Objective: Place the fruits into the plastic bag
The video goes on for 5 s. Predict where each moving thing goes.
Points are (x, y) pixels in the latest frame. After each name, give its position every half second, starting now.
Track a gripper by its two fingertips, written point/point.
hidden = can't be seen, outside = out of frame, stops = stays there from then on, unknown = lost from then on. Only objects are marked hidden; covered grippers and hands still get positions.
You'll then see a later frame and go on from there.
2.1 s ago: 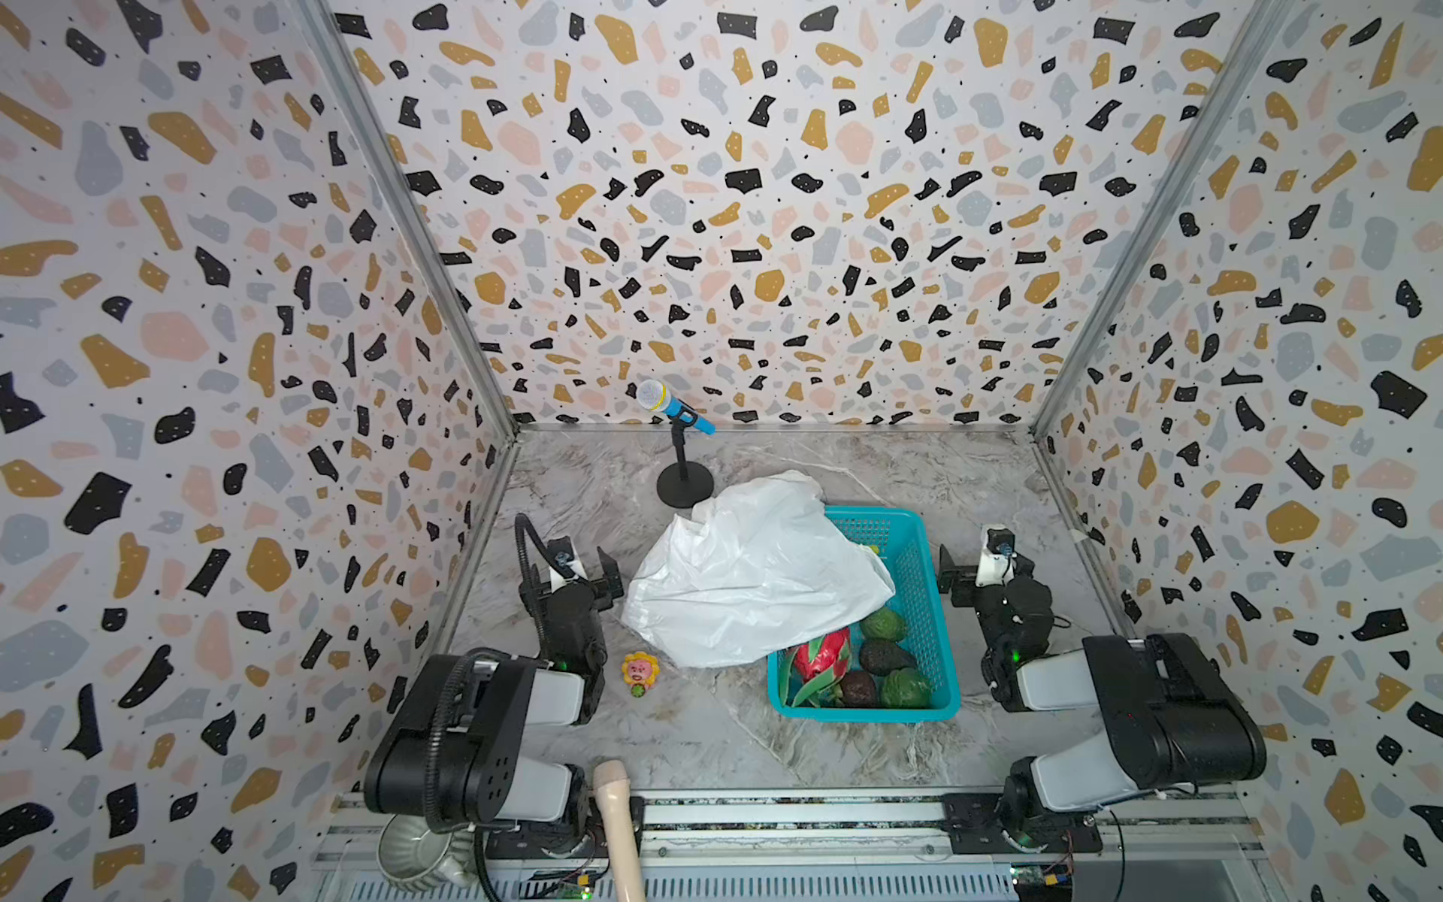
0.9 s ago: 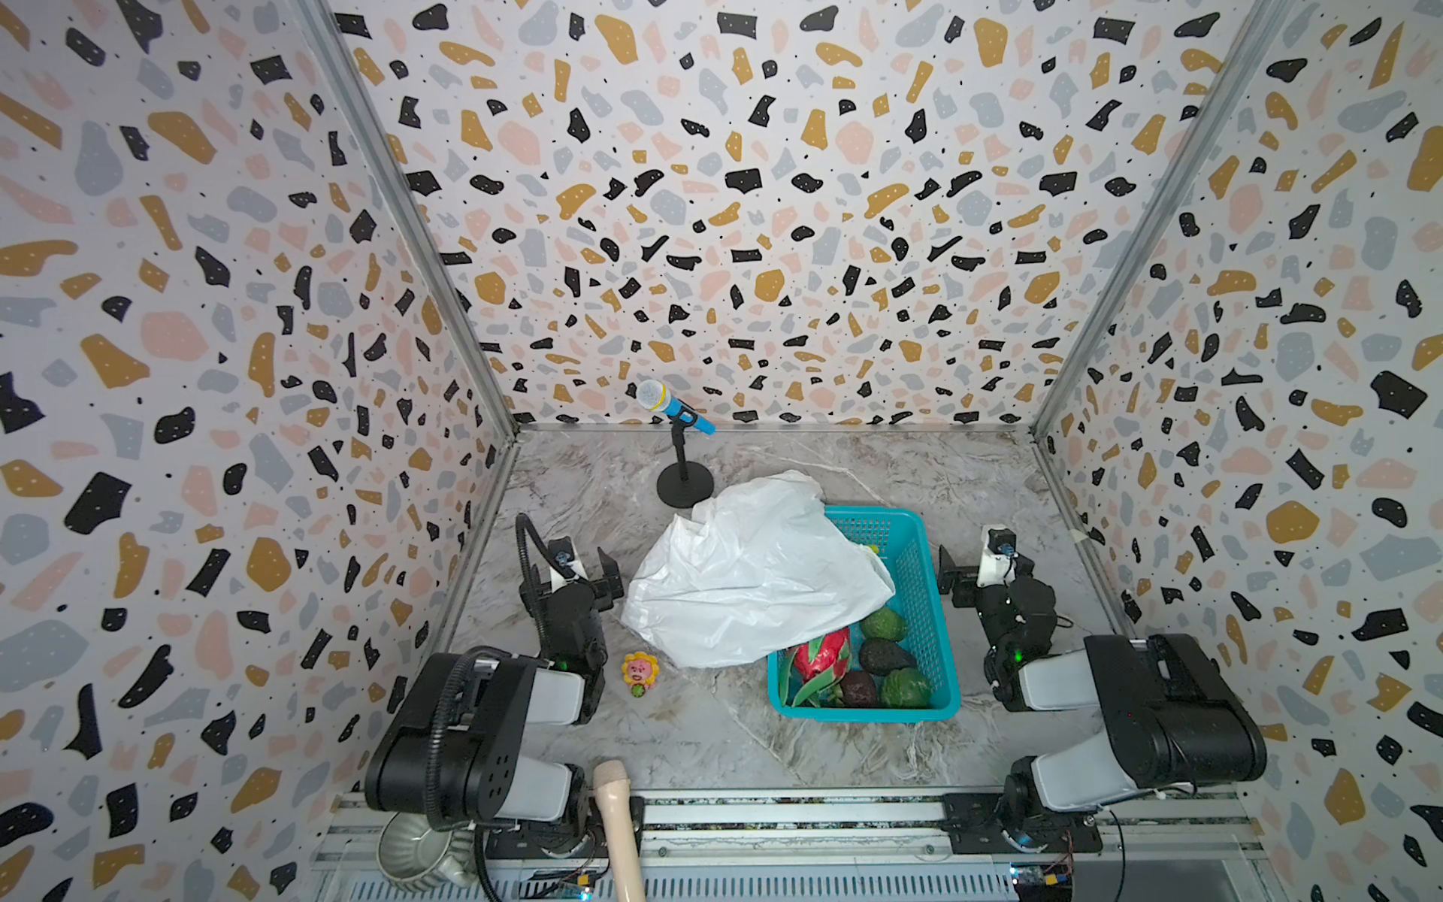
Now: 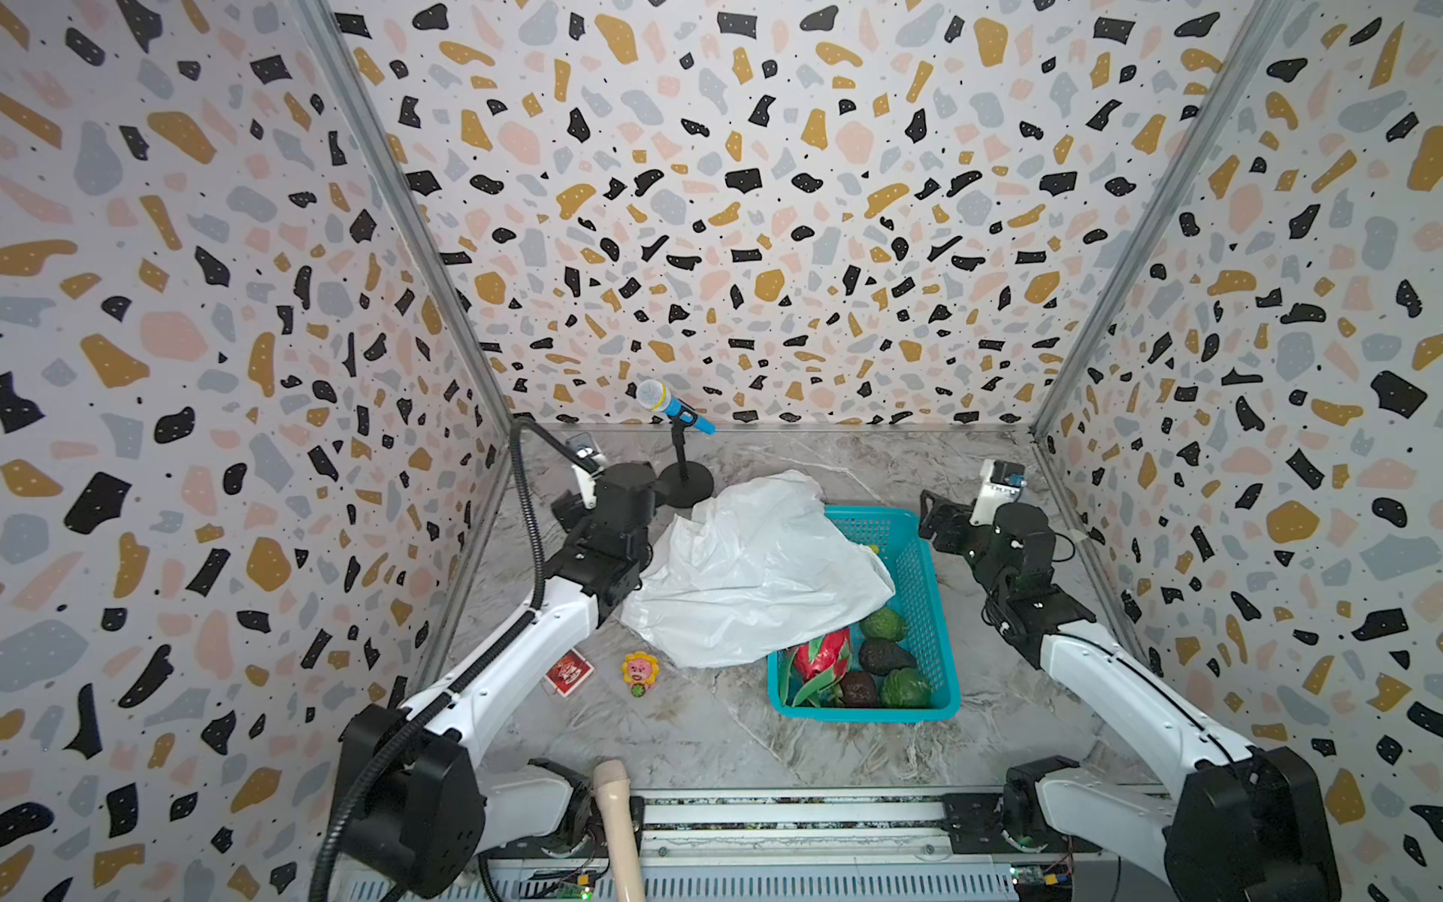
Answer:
white plastic bag: (751, 573) (747, 574) (737, 577) (731, 565) (726, 549) (725, 528) (733, 513) (725, 539) (721, 545) stops
robot's left gripper: (570, 492)/(630, 466) (705, 514)/(766, 510) (749, 524)/(807, 525) (763, 546)/(810, 549) (780, 527)/(781, 527) (741, 484)/(743, 484) (723, 472)/(725, 472) (717, 492)/(719, 492) stops
robot's right gripper: (924, 494)/(971, 503) (843, 570)/(865, 565) (820, 587)/(821, 587) (776, 572)/(777, 571) (779, 559)/(783, 555) (877, 487)/(923, 478) (808, 614)/(854, 595) (799, 641)/(850, 622) (806, 639)/(858, 625) (819, 645)/(871, 633) (801, 645)/(850, 636)

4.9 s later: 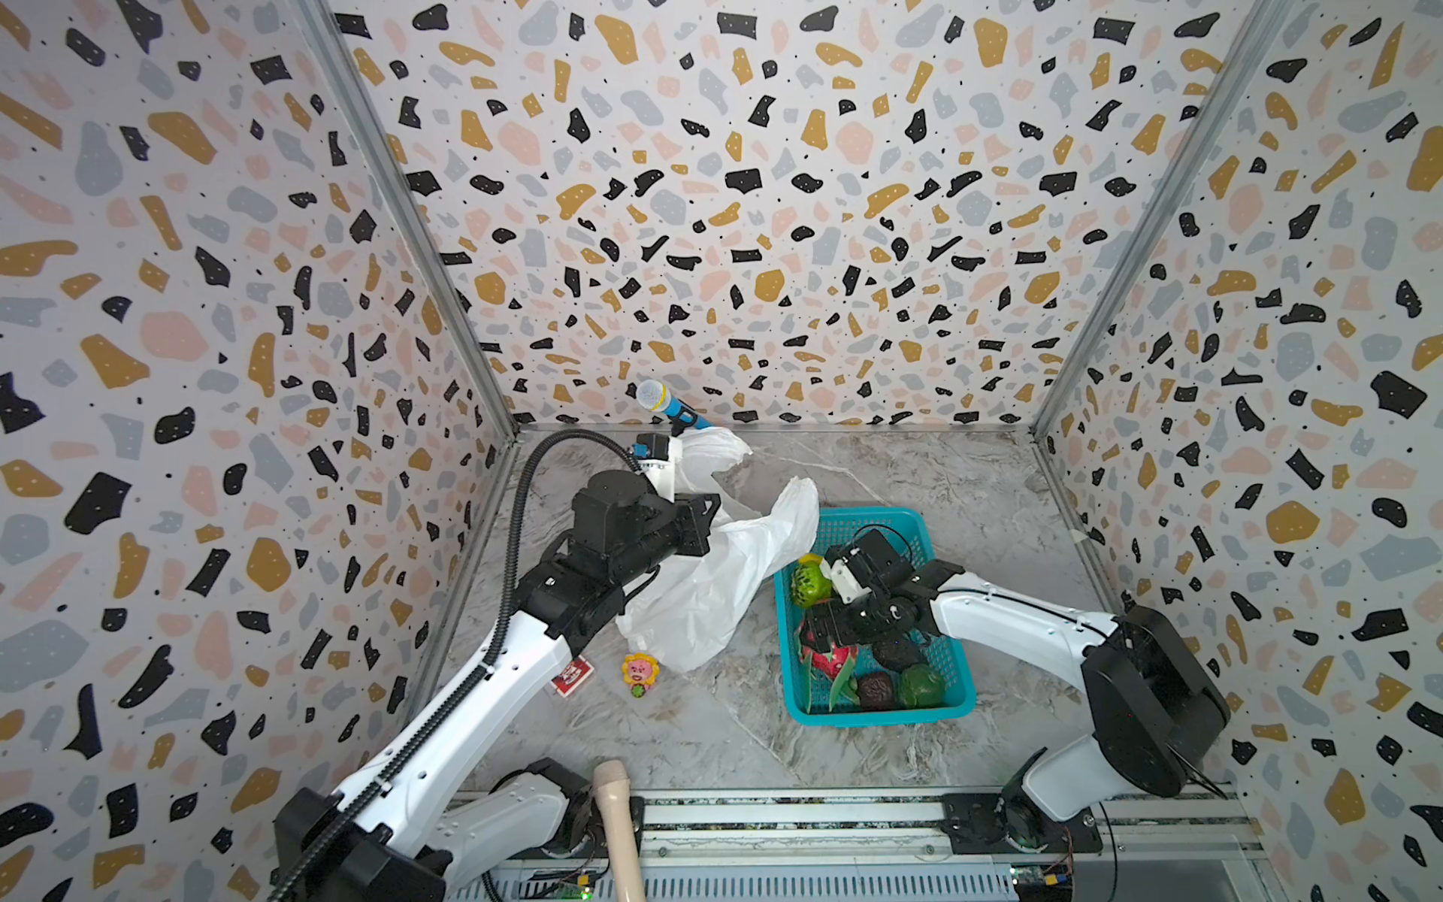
red dragon fruit: (832, 654) (818, 634) (852, 602) (827, 471) (744, 431) (753, 347) (753, 498) (785, 510) (794, 525) (805, 537) (785, 556)
robot's right gripper: (804, 646)/(852, 636) (797, 639)/(838, 629) (829, 605)/(872, 599) (869, 444)/(917, 441) (728, 436)/(765, 414) (727, 371)/(773, 340) (735, 512)/(773, 489) (770, 530)/(807, 504) (778, 545)/(816, 514) (784, 568)/(821, 536) (762, 589)/(797, 557)

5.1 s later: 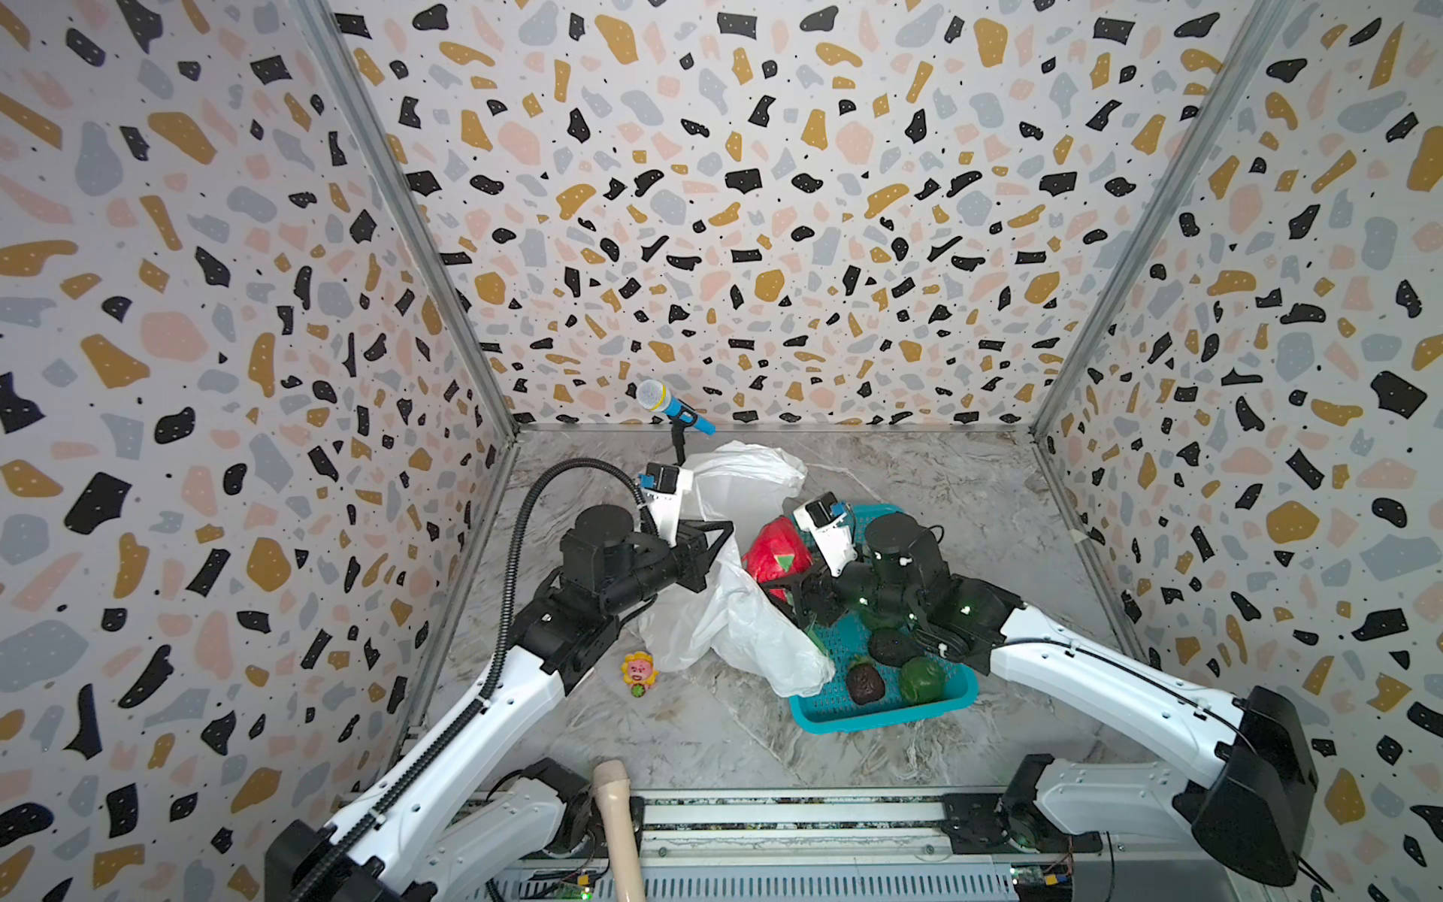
white plastic bag: (737, 571) (744, 573) (743, 581) (744, 580) (758, 571) (775, 560) (769, 555) (760, 563) (749, 559) stops
teal plastic basket: (870, 620) (870, 620) (870, 620) (877, 619) (896, 618) (915, 618) stops
red dragon fruit: (780, 561) (769, 537) hidden (753, 564) (761, 551) (764, 534) (736, 537) (740, 561) (774, 546) (771, 558) (728, 569)
light green custard apple: hidden (827, 595) hidden hidden hidden (883, 594) stops
green avocado: (882, 611) (882, 611) hidden hidden hidden (938, 620) (938, 620) (938, 620) hidden hidden (938, 620)
dark purple mangosteen: (866, 681) (866, 681) (866, 681) (868, 681) (884, 679) (901, 677) stops
yellow banana: hidden hidden (830, 559) (839, 558) hidden hidden hidden (895, 552) hidden hidden (895, 552)
black avocado: (895, 647) (895, 647) (895, 647) (901, 649) (919, 652) (938, 656) stops
dark green round fruit: (920, 679) (920, 679) (920, 679) (924, 681) (939, 687) (956, 692) stops
robot's left gripper: (732, 526)/(733, 526) (743, 535)/(745, 536) (739, 529)/(740, 530) (727, 531)/(728, 531) (728, 536)/(729, 536) (727, 540)/(728, 541) (722, 551)/(723, 551) (700, 554)/(702, 554) (687, 547)/(689, 546) stops
robot's right gripper: (761, 585)/(796, 556) (746, 557)/(782, 536) (701, 579)/(735, 554) (718, 603)/(756, 580) (771, 573)/(813, 558) (744, 536)/(787, 515) (719, 552)/(762, 536) (718, 571)/(760, 552) (759, 563)/(804, 542) (742, 568)/(784, 550) (708, 591)/(752, 572)

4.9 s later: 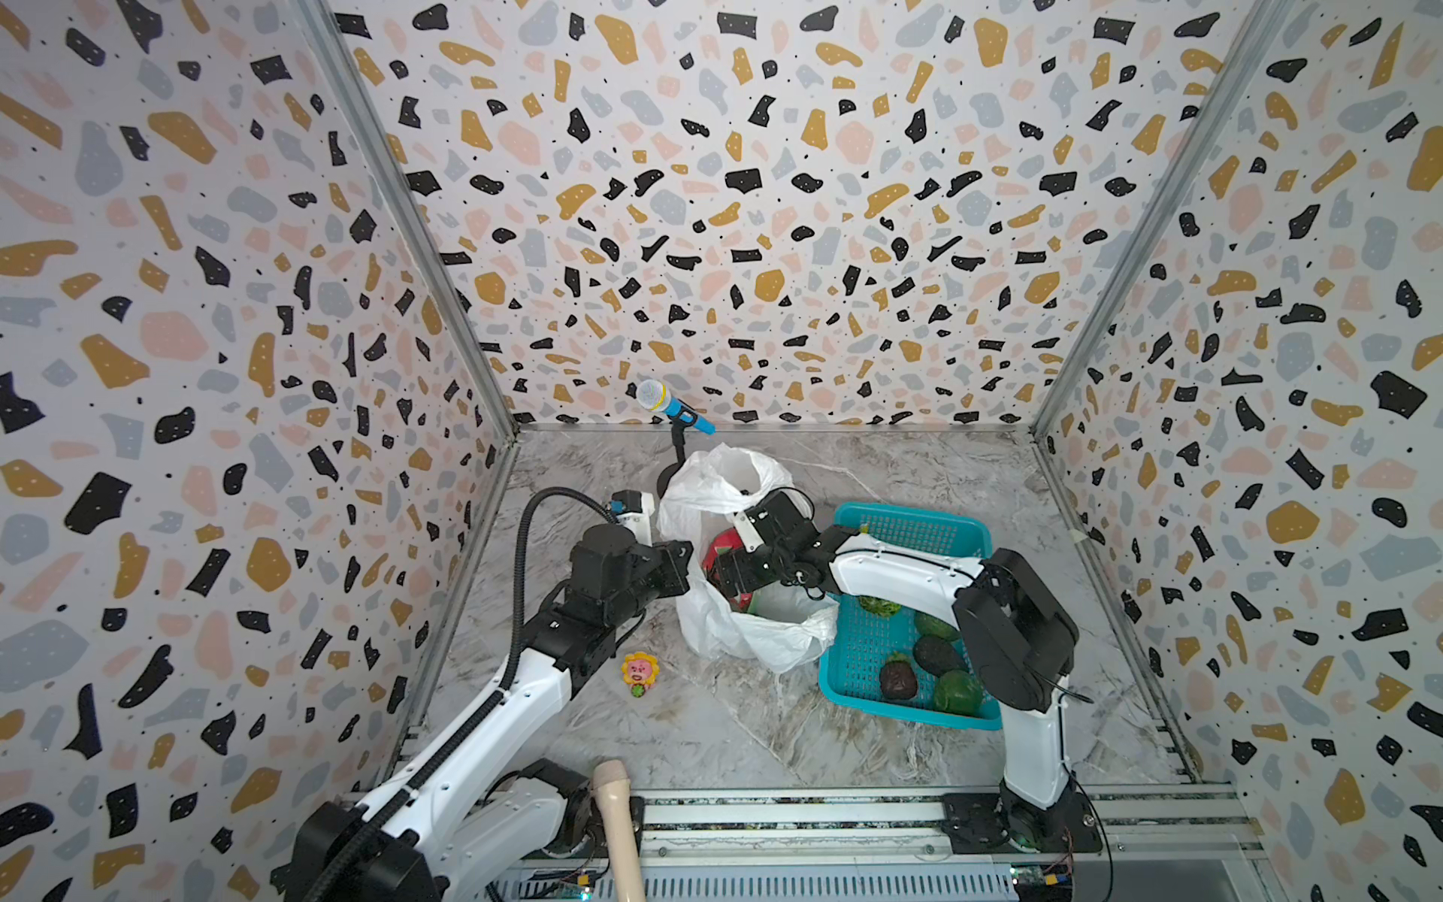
light green custard apple: (879, 595) (879, 595) (879, 595) (879, 595) (879, 595) (877, 593) (877, 584) (814, 569) (767, 580) stops
robot's right gripper: (708, 577)/(748, 561) (706, 585)/(749, 561) (744, 631)/(782, 599) (793, 595)/(838, 570) (859, 566)/(911, 568) (854, 585)/(899, 589) (859, 587)/(890, 590) (803, 561)/(830, 548) (742, 573)/(775, 560) (748, 559)/(790, 544) (869, 543)/(919, 549)

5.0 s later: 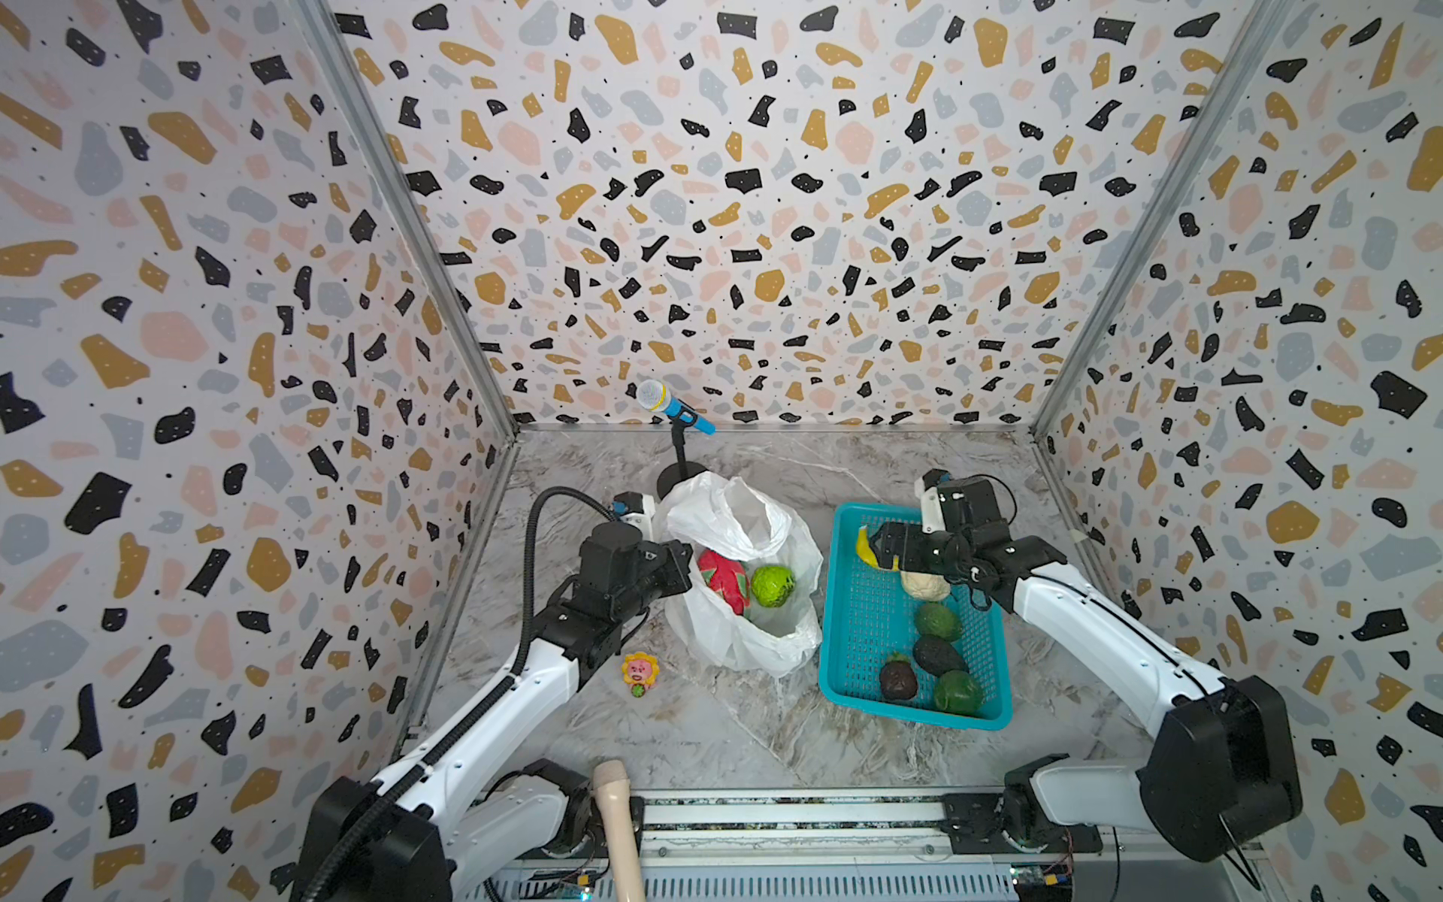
beige pear: (924, 582) (920, 582) (891, 591) (882, 593) (835, 565) (760, 563) (711, 545) hidden hidden hidden hidden
green avocado: (938, 620) (938, 620) (938, 620) (938, 620) (938, 620) (938, 620) (938, 620) (938, 620) (933, 617) (920, 611) (909, 600)
robot's right gripper: (869, 543)/(919, 549) (888, 575)/(941, 583) (860, 582)/(907, 588) (860, 586)/(888, 588) (823, 562)/(848, 557) (718, 564)/(740, 557) (716, 560)/(752, 547) (830, 553)/(877, 552) (902, 602)/(956, 621) (893, 607)/(938, 623) (887, 597)/(918, 606)

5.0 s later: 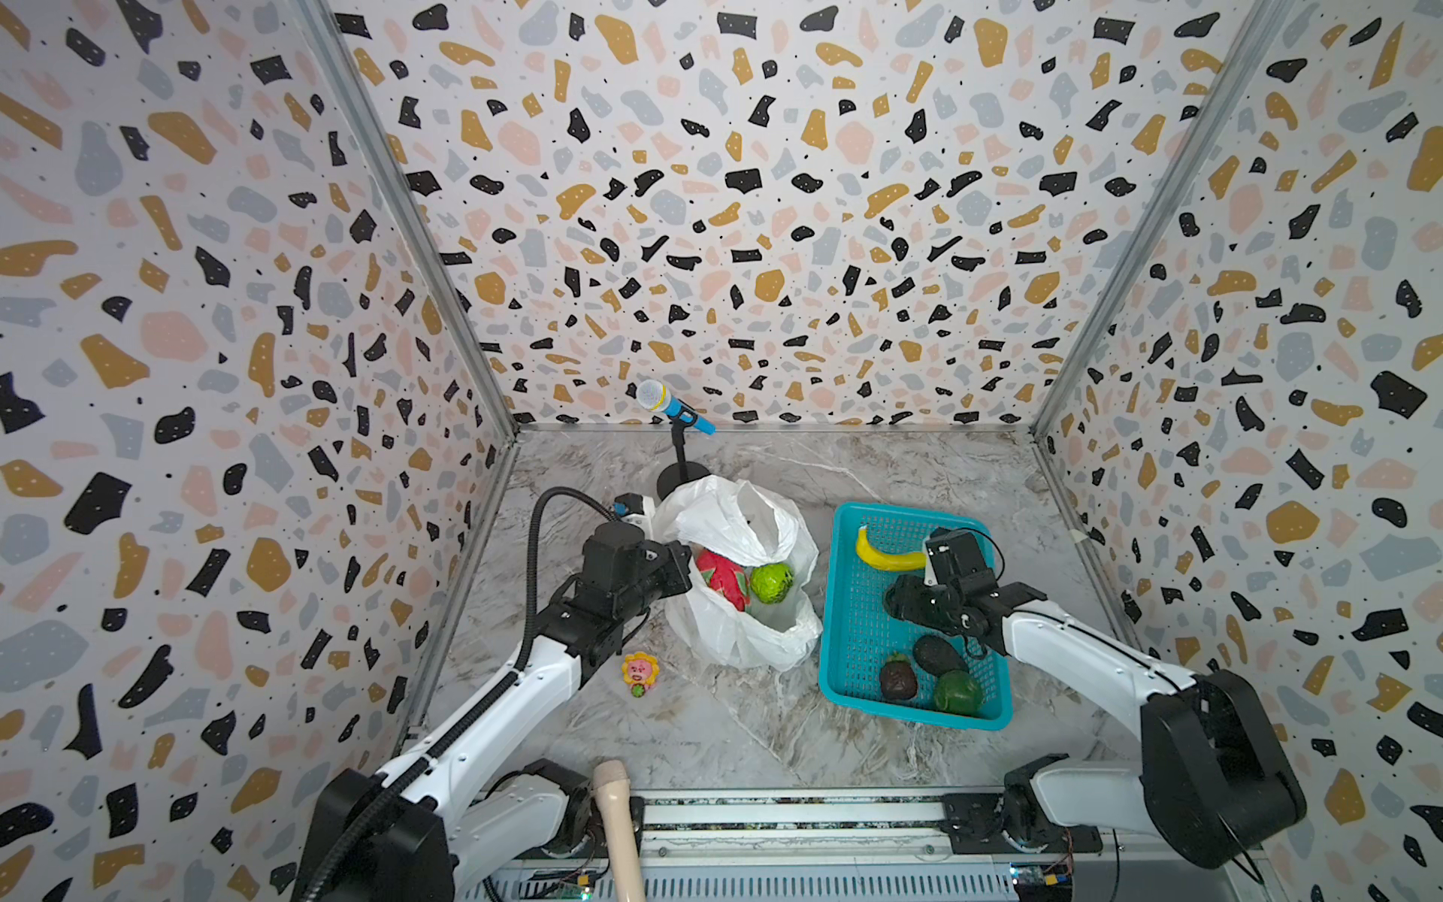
green avocado: (909, 600) (803, 552) hidden hidden hidden hidden hidden hidden hidden hidden hidden
dark purple mangosteen: (897, 679) (897, 679) (897, 679) (897, 679) (897, 679) (889, 663) (861, 613) (778, 566) (717, 545) hidden hidden
robot's right gripper: (887, 597)/(918, 606) (786, 551)/(812, 547) (726, 531)/(762, 529) (804, 564)/(844, 565) (867, 657)/(916, 659) (878, 684)/(903, 684) (848, 599)/(873, 597) (757, 571)/(779, 566) (686, 546)/(723, 538) (725, 550)/(768, 540) (810, 551)/(856, 548)

